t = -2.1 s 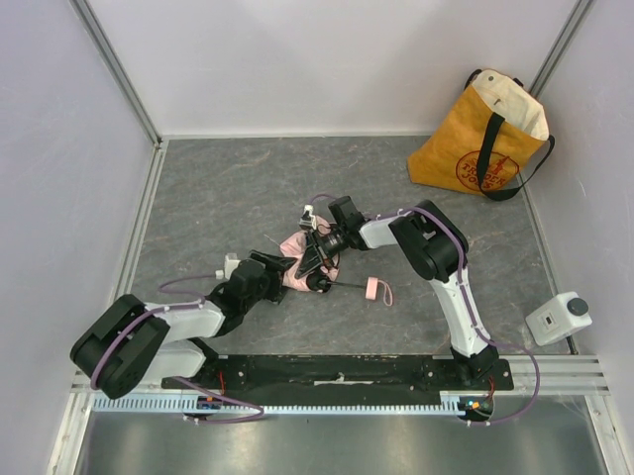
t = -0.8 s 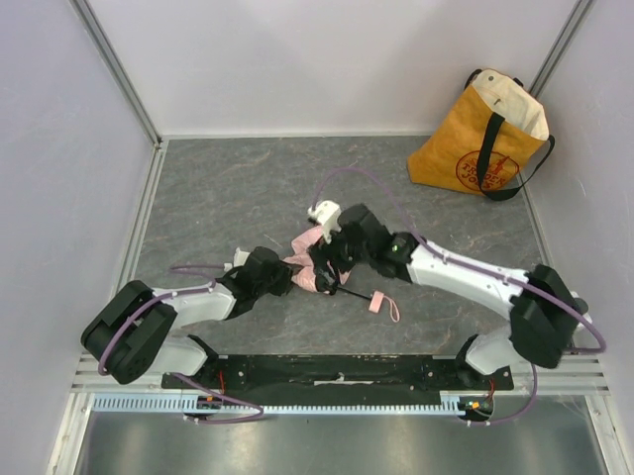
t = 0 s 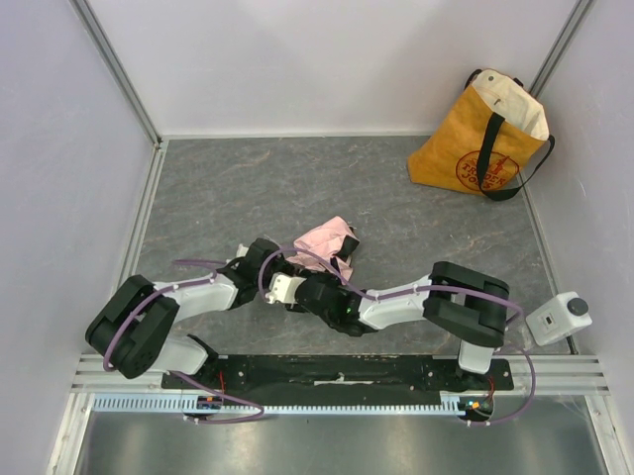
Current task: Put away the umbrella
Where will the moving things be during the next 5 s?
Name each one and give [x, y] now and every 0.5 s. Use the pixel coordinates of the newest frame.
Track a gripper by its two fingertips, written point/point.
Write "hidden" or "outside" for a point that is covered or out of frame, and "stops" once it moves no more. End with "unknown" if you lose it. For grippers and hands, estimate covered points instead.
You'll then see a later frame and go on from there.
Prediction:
robot's left gripper: [299, 279]/[302, 269] [294, 280]/[297, 271] [290, 280]/[292, 275] [289, 283]/[291, 280] [289, 283]/[290, 281] [289, 284]/[289, 281] [286, 289]/[297, 264] [292, 278]/[300, 256] [299, 268]/[302, 262] [297, 275]/[300, 268] [295, 275]/[299, 269]
robot's right gripper: [311, 290]/[317, 270] [308, 277]/[308, 277] [302, 284]/[304, 278] [302, 266]/[322, 245] [302, 260]/[313, 249] [310, 267]/[310, 266] [306, 264]/[306, 264] [305, 263]/[305, 263] [310, 261]/[310, 261] [303, 285]/[326, 256] [301, 299]/[316, 270]

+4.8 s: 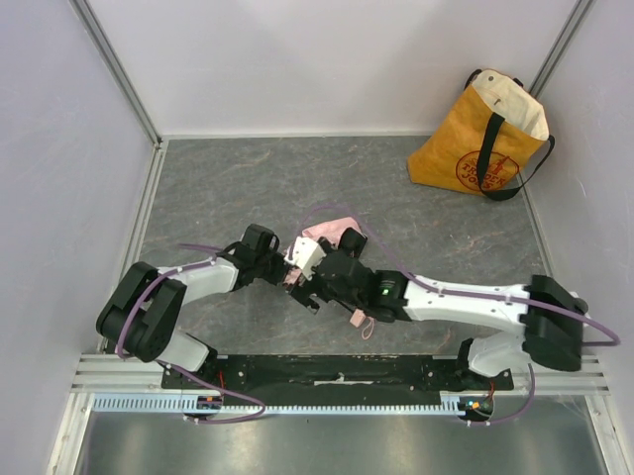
pink folding umbrella: [327, 256] [325, 256] [315, 259] [299, 254] [299, 254] [302, 257] [304, 258] [304, 258] [305, 258] [311, 258] [321, 252]
robot's left gripper: [296, 275]/[299, 268] [295, 276]/[298, 269] [282, 281]/[285, 274] [259, 281]/[269, 259] [265, 289]/[279, 270] [277, 282]/[285, 262] [284, 280]/[287, 263] [285, 278]/[288, 259] [286, 274]/[288, 268] [298, 272]/[300, 265] [298, 272]/[301, 265]
robot's right gripper: [299, 291]/[319, 259] [298, 294]/[313, 269] [296, 281]/[296, 281] [288, 275]/[288, 274] [294, 273]/[295, 272] [298, 277]/[298, 277] [299, 276]/[299, 276] [298, 274]/[299, 275] [300, 274]/[300, 274] [305, 272]/[319, 264] [308, 289]/[324, 261]

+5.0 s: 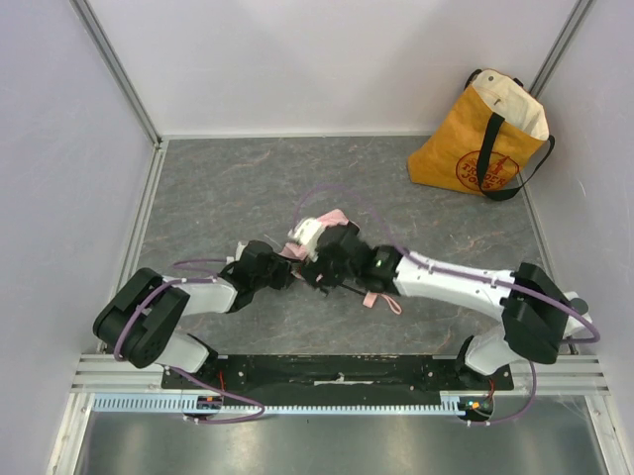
pink folding umbrella: [321, 252] [321, 249] [320, 250] [317, 251] [310, 251] [306, 251] [302, 252] [302, 254] [293, 257] stops
robot's left gripper: [299, 272]/[301, 265] [299, 274]/[301, 266] [298, 274]/[300, 266] [293, 276]/[295, 268] [278, 277]/[281, 270] [279, 277]/[282, 269] [275, 276]/[278, 268] [277, 275]/[279, 269] [260, 276]/[269, 258] [264, 294]/[275, 273] [264, 289]/[271, 265]
robot's right gripper: [313, 282]/[331, 256] [306, 295]/[316, 267] [303, 278]/[312, 259] [299, 277]/[307, 264] [286, 281]/[294, 268] [280, 289]/[297, 261] [291, 276]/[297, 266] [291, 281]/[295, 271] [284, 283]/[287, 274] [289, 286]/[290, 281] [289, 285]/[290, 281]

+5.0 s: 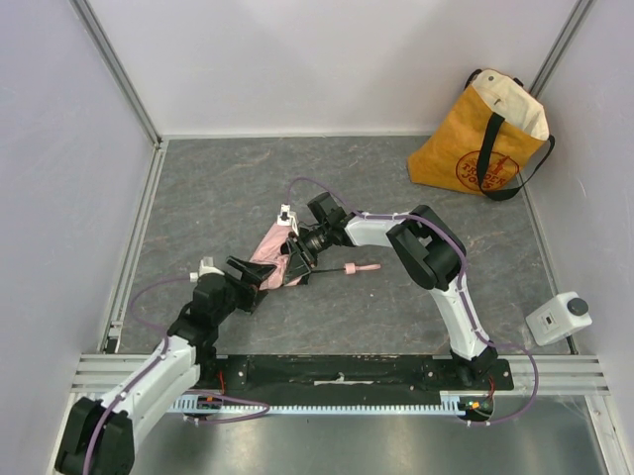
pink folding umbrella: [288, 258] [292, 259] [297, 260] [302, 260] [307, 258] [306, 257] [305, 257] [292, 261] [293, 263] [295, 265] [298, 266]
robot's left gripper: [265, 290]/[273, 266] [265, 286]/[269, 264] [267, 271]/[267, 269] [274, 269]/[274, 267] [274, 271]/[274, 269] [273, 272]/[274, 270] [272, 275]/[273, 273] [261, 285]/[270, 265] [262, 288]/[274, 267] [265, 288]/[274, 266] [273, 289]/[278, 263]
robot's right gripper: [289, 285]/[290, 281] [289, 285]/[290, 281] [290, 283]/[293, 278] [293, 295]/[311, 270] [292, 290]/[308, 259] [283, 288]/[294, 262] [290, 276]/[292, 273] [284, 269]/[284, 269] [286, 274]/[286, 274] [294, 283]/[294, 283] [296, 285]/[296, 285]

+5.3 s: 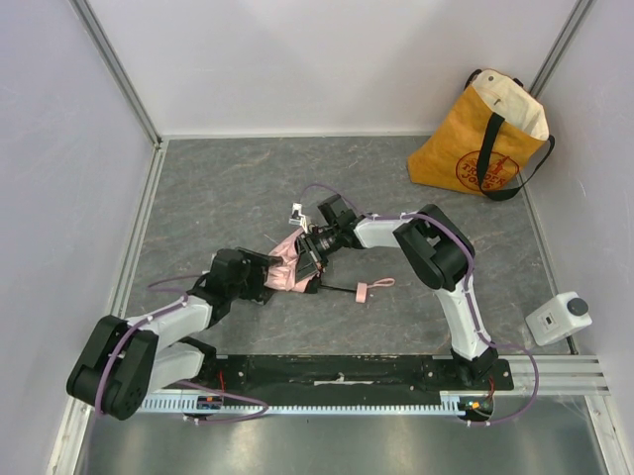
pink folding umbrella: [300, 266] [304, 267] [305, 269] [307, 267] [310, 262] [304, 261] [294, 260] [289, 265] [300, 278] [304, 282] [306, 280]
robot's left gripper: [277, 286]/[281, 260] [279, 277]/[280, 275] [281, 279]/[281, 277] [281, 279]/[282, 277] [281, 280]/[282, 277] [277, 280]/[277, 277] [266, 289]/[268, 262] [256, 294]/[268, 271] [267, 288]/[276, 265] [265, 307]/[274, 282] [277, 296]/[283, 270]
robot's right gripper: [296, 284]/[296, 284] [294, 284]/[296, 283] [292, 297]/[312, 277] [290, 297]/[305, 268] [294, 286]/[301, 271] [293, 281]/[293, 280] [281, 275]/[282, 274] [282, 273]/[282, 273] [296, 288]/[296, 289] [296, 289]/[296, 289] [292, 284]/[292, 285]

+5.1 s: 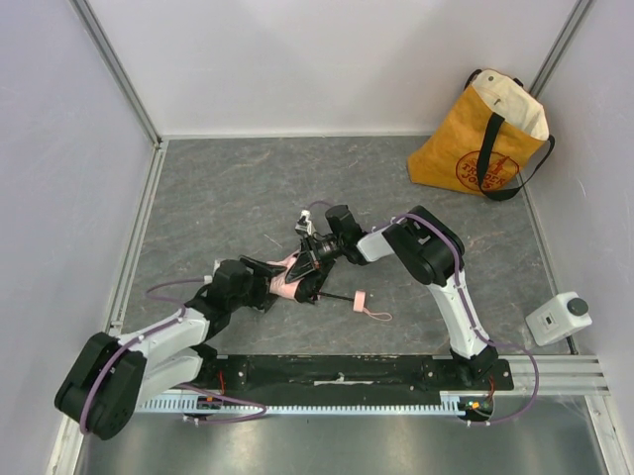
robot's left gripper: [279, 293]/[284, 269] [278, 287]/[284, 265] [281, 282]/[286, 263] stops
robot's right gripper: [292, 284]/[292, 284] [291, 279]/[291, 279] [292, 277]/[292, 277] [293, 276]/[294, 277] [297, 275]/[316, 270] [292, 294]/[311, 266] [290, 279]/[309, 265] [294, 272]/[297, 270] [290, 282]/[290, 282] [305, 304]/[319, 293] [298, 251]/[308, 253]

